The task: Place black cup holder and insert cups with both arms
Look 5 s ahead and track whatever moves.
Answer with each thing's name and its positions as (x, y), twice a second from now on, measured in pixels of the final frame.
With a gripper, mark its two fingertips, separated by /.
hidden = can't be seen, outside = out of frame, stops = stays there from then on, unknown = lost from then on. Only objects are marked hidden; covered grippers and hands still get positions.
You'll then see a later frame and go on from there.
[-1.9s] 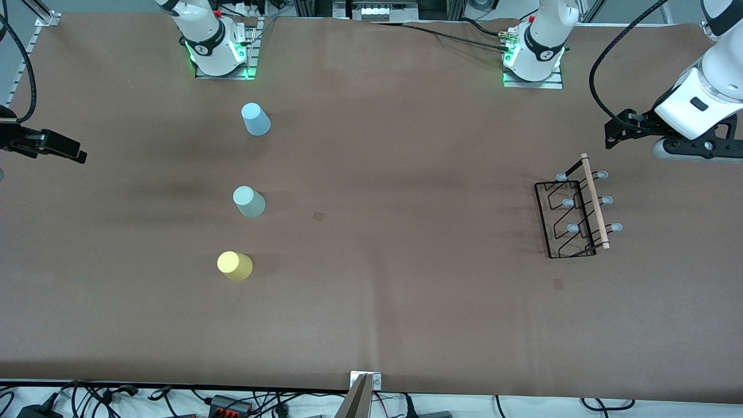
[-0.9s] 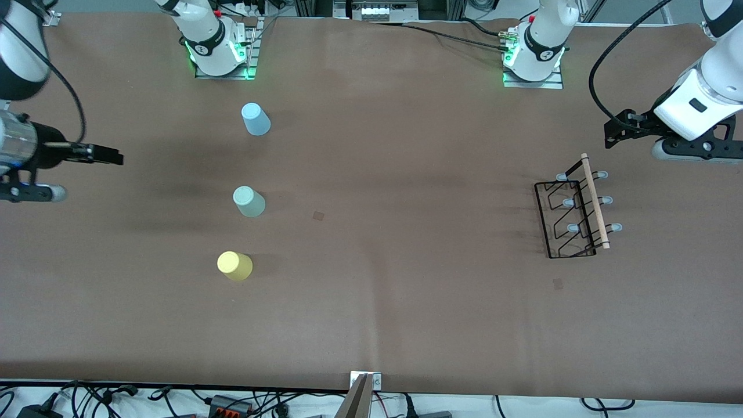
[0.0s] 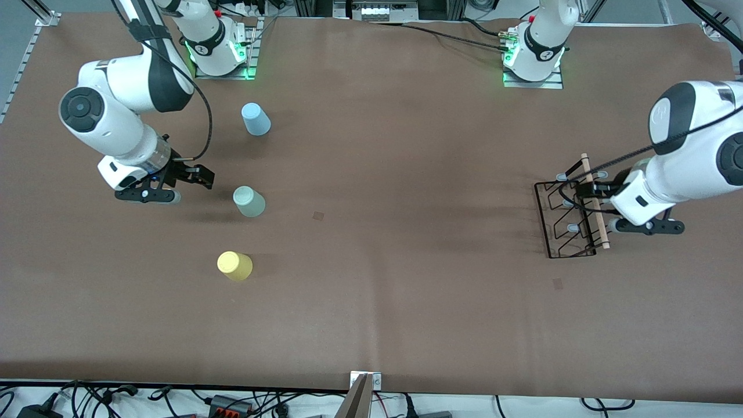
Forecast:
black wire cup holder with wooden handle: (575, 212) (575, 212) (574, 212) (574, 212) (566, 210) (515, 195) (459, 191) (413, 197) (397, 199) stops
pale green cup: (248, 201) (248, 201) (248, 201) (248, 201) (248, 201) (248, 201) (248, 201) (248, 200) (238, 191) (225, 181) (236, 178)
robot's left gripper: (580, 196)/(618, 197) (584, 211)/(620, 210) (574, 205)/(603, 205) (587, 206)/(593, 206) (591, 203)/(597, 203) (544, 182)/(550, 184) (460, 179)/(466, 180) (413, 184)/(419, 185) (394, 187)/(400, 187) (387, 188)/(402, 190) (419, 175)/(458, 177)
robot's right gripper: (175, 184)/(209, 186) (180, 184)/(213, 186) (206, 181)/(239, 185) (218, 183)/(249, 186) (222, 189)/(253, 193) (226, 194)/(256, 197) (231, 196)/(260, 200) (236, 195)/(257, 198) (227, 188)/(249, 190) (206, 168)/(231, 171) (209, 169)/(234, 172)

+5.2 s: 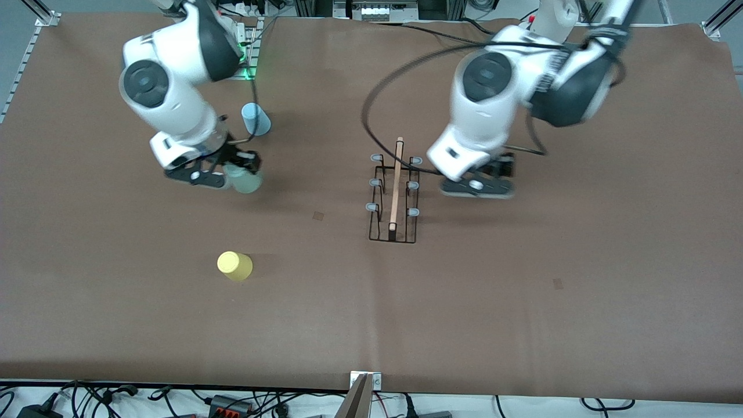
pale green cup: (243, 178) (321, 155) (361, 149) (374, 154) (377, 164) stops
yellow cup: (234, 266) (234, 266) (234, 266) (234, 266) (234, 266) (234, 266) (234, 266) (234, 266) (235, 266) (243, 257) (258, 236)
robot's left gripper: (455, 179)/(496, 181) (540, 195)/(583, 193) (564, 191)/(607, 189) (588, 165)/(636, 167) (622, 177)/(669, 177) (609, 158)/(657, 160) stops
robot's right gripper: (231, 166)/(255, 171) (319, 137)/(341, 146) (359, 137)/(379, 147) (366, 141)/(386, 151) (363, 144)/(392, 157) (296, 181)/(329, 191) (216, 227)/(250, 228) (208, 252)/(241, 250) (212, 264)/(244, 261) (219, 266)/(242, 264) (229, 249)/(251, 247)

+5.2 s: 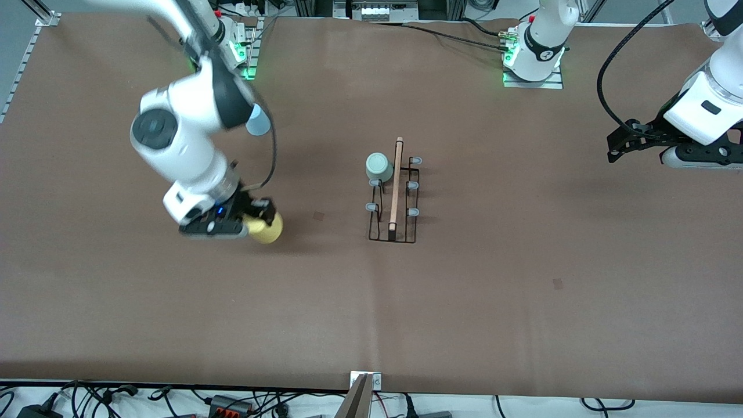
yellow cup: (264, 228) (317, 210) (352, 201) (363, 206) (370, 210) stops
robot's right gripper: (244, 225)/(268, 225) (315, 187)/(339, 189) (337, 198)/(361, 201) (350, 198)/(374, 200) (355, 201)/(379, 203) (333, 204)/(367, 210) (206, 208)/(247, 214) (76, 182)/(121, 190) (9, 148)/(57, 154) (18, 149)/(64, 154) (23, 151)/(70, 155)

